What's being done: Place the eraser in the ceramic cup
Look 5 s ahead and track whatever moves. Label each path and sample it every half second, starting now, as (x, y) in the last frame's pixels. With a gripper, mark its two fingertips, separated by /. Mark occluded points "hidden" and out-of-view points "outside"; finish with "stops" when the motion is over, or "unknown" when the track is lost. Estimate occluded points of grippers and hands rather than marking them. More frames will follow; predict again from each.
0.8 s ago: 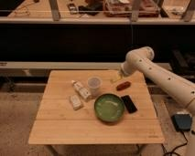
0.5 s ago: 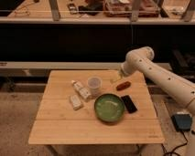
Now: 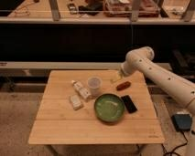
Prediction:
black rectangular eraser: (129, 104) (129, 104) (129, 104) (129, 104) (129, 104) (129, 104) (129, 104) (129, 104) (129, 104) (129, 101) (127, 88)
green ceramic bowl: (109, 108) (109, 108) (109, 108) (109, 108) (109, 108) (109, 108) (109, 108) (107, 109) (106, 110) stops
robot's right gripper: (126, 73)/(112, 82) (126, 73)/(112, 82) (126, 73)/(112, 82) (131, 82)/(116, 91) (135, 89)/(120, 96) (138, 91)/(123, 97) (139, 93)/(123, 98) (136, 95)/(120, 101) (135, 99)/(120, 105) (127, 102)/(121, 105) (124, 94)/(123, 94)

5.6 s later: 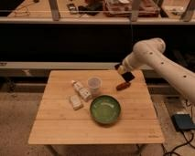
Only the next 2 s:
black rectangular eraser: (125, 73) (103, 65) (95, 70) (96, 74) (97, 77)
robot's right gripper: (121, 72)/(120, 73) (99, 65)/(99, 66) (91, 71)/(91, 72) (93, 76)/(93, 76) (95, 77)/(93, 79)

